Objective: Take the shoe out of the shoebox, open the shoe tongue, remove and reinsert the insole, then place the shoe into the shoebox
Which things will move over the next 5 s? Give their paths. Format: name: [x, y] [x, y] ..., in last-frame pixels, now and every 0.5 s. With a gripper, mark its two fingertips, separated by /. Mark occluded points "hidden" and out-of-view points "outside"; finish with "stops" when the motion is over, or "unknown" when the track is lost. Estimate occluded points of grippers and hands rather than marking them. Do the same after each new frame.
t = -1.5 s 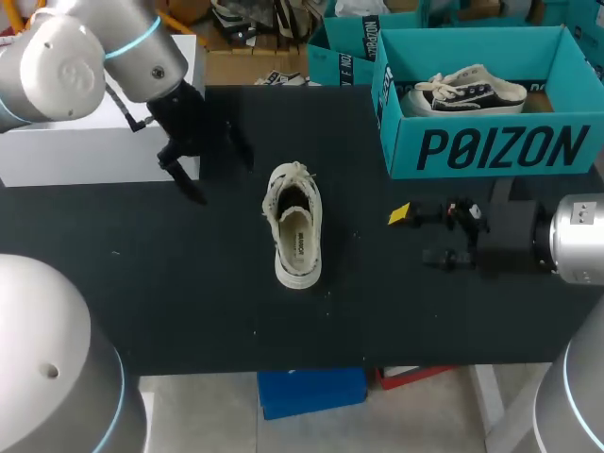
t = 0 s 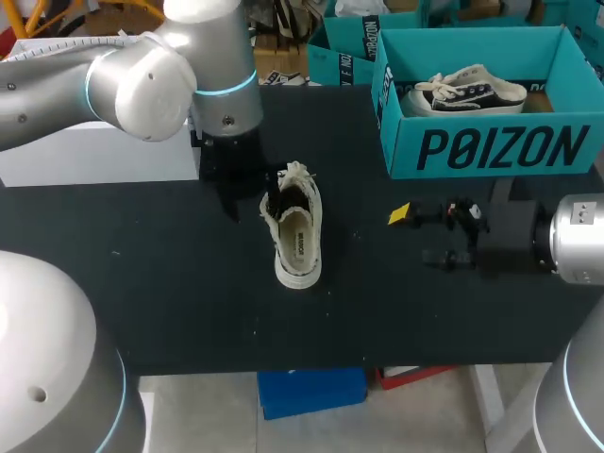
black and white canvas sneaker: [294, 225] [294, 225] [294, 225] [292, 214] [288, 192] [282, 139] [205, 88] [134, 61] [90, 74] [79, 91] [84, 105]
robot's left gripper: [273, 216]/[243, 221] [280, 221]/[252, 225] [283, 226]/[261, 229] [275, 228]/[273, 228] [275, 192]/[273, 192] [265, 137]/[263, 137] [203, 79]/[202, 80] [120, 70]/[119, 71] [83, 87]/[82, 88] [79, 103]/[79, 105] [85, 116]/[85, 118]

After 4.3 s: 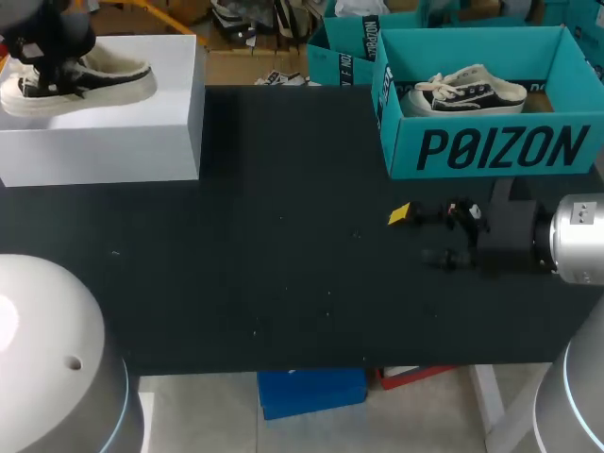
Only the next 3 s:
black and white canvas sneaker: [78, 85] [80, 100] [88, 112] [92, 122] [93, 128] [93, 133] [92, 137]
robot's left gripper: [80, 95]/[80, 97] [81, 111]/[81, 112] [90, 125]/[89, 126] [96, 140]/[96, 141] [97, 142]/[96, 147] [102, 120]/[96, 142] [106, 88]/[97, 115]

